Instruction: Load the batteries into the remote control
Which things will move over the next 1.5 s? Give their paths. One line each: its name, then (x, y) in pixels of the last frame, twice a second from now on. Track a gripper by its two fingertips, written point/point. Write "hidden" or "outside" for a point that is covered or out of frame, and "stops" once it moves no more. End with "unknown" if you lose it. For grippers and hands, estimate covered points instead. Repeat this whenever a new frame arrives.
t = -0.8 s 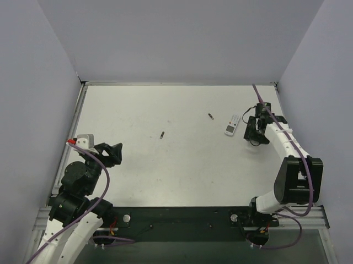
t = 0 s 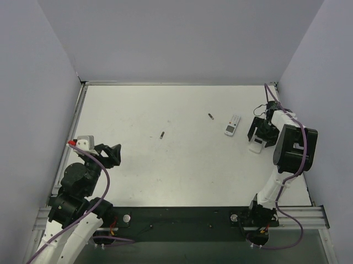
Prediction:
robot's left gripper: (103, 144)/(119, 144) (102, 144)/(119, 143) (99, 142)/(118, 141) (86, 141)/(107, 137)
robot's right gripper: (251, 141)/(265, 146) (263, 115)/(283, 128) (268, 133)/(289, 144) (268, 146)/(292, 155)

